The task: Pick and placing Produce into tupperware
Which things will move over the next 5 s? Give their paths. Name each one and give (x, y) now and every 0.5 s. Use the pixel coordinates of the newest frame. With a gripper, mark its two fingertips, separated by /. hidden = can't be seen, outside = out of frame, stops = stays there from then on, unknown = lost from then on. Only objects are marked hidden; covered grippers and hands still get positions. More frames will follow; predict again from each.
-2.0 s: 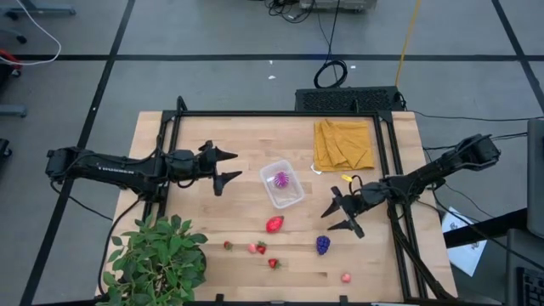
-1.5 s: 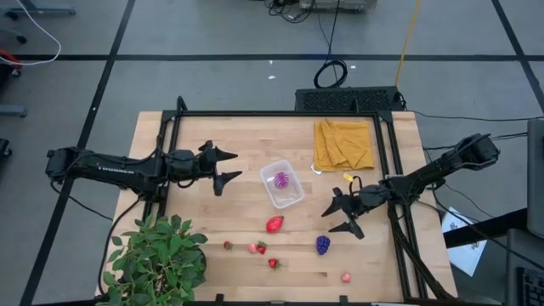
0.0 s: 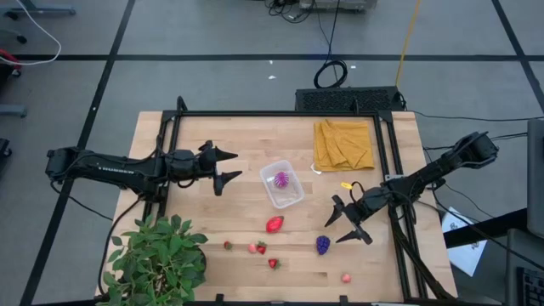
robot's right gripper: (335, 243)/(324, 228) (335, 243)/(324, 228) (336, 243)/(324, 227) (336, 244)/(323, 225) (338, 246)/(323, 228) (338, 248)/(322, 229) (332, 253)/(313, 238) (329, 259)/(309, 248) (325, 255)/(307, 243) (328, 252)/(310, 241) (326, 252)/(310, 239)

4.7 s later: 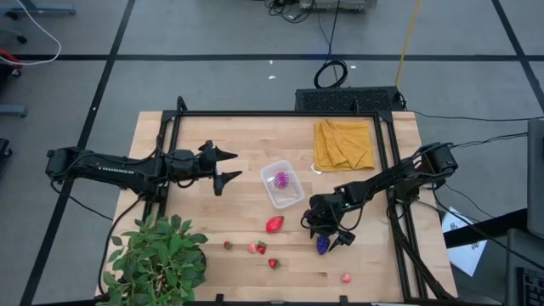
blue toy grapes: (323, 245) (323, 245) (323, 245) (323, 245) (323, 245) (323, 245) (322, 245) (311, 230) (299, 212) (289, 196) (288, 192)
robot's right gripper: (326, 252)/(309, 239) (326, 252)/(310, 239) (326, 252)/(310, 239) (326, 252)/(310, 239) (326, 252)/(310, 239) (325, 251)/(312, 240) (324, 250)/(313, 241) (321, 250)/(310, 241) (301, 226)/(293, 213) (283, 196)/(279, 181) (274, 191)/(270, 177)

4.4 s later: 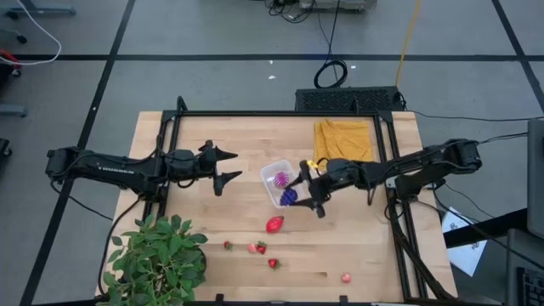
blue toy grapes: (289, 197) (288, 193) (287, 189) (287, 186) (289, 188) (291, 189) (291, 189) (286, 192) stops
robot's left gripper: (238, 156)/(242, 172) (238, 156)/(242, 172) (238, 157)/(242, 173) (238, 157)/(242, 173) (238, 157)/(242, 173) (238, 157)/(242, 173) (238, 157)/(242, 173) (238, 157)/(242, 173) (239, 161)/(242, 177) (239, 173)/(241, 190) (254, 196)/(250, 213)
robot's right gripper: (287, 201)/(283, 187) (273, 191)/(270, 177) (280, 192)/(276, 179) (287, 192)/(283, 179) (287, 192)/(283, 180) (290, 194)/(286, 181) (290, 194)/(285, 181) (285, 194)/(280, 178) (283, 203)/(277, 185) (292, 209)/(284, 190) (291, 208)/(284, 189)

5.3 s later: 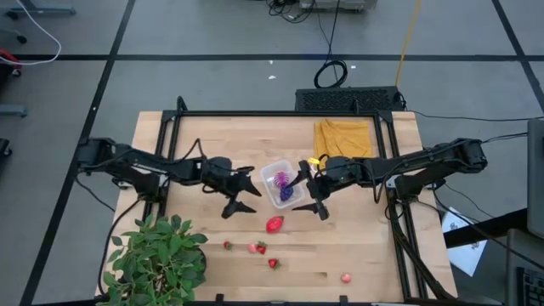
robot's left gripper: (261, 196)/(256, 212) (264, 206)/(261, 221) (263, 209)/(262, 224) (265, 210)/(263, 225) (269, 210)/(268, 225) (269, 211)/(270, 226) (268, 214)/(269, 229) (268, 214)/(270, 228) (270, 216)/(272, 231) (276, 219)/(278, 234) (275, 218)/(278, 233)

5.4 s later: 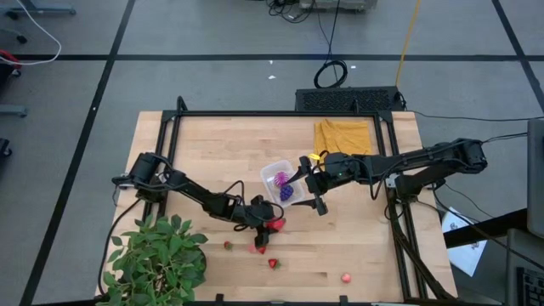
large red toy strawberry: (275, 224) (274, 222) (272, 221) (270, 213) (268, 186) (272, 172) stops
robot's left gripper: (275, 219)/(277, 230) (275, 220)/(276, 232) (272, 218)/(274, 230) (269, 210)/(271, 223) (269, 178)/(272, 190) (270, 168)/(274, 179) stops
robot's right gripper: (291, 203)/(285, 184) (291, 203)/(285, 184) (291, 203)/(285, 184) (291, 203)/(285, 184) (290, 199)/(284, 179) (291, 171)/(291, 151) (292, 162)/(293, 142) (292, 156)/(294, 136) (293, 143)/(298, 124) (292, 138)/(298, 119) (292, 138)/(298, 119)

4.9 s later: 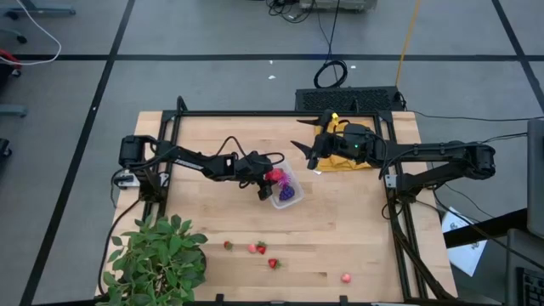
robot's left gripper: (273, 171)/(277, 181) (273, 172)/(277, 183) (273, 167)/(279, 182) (270, 170)/(273, 190) (252, 160)/(258, 179) (243, 162)/(249, 179) (235, 166)/(238, 184) (242, 196)/(233, 212) (239, 211)/(223, 224) (235, 221)/(217, 232) (235, 232)/(217, 242)

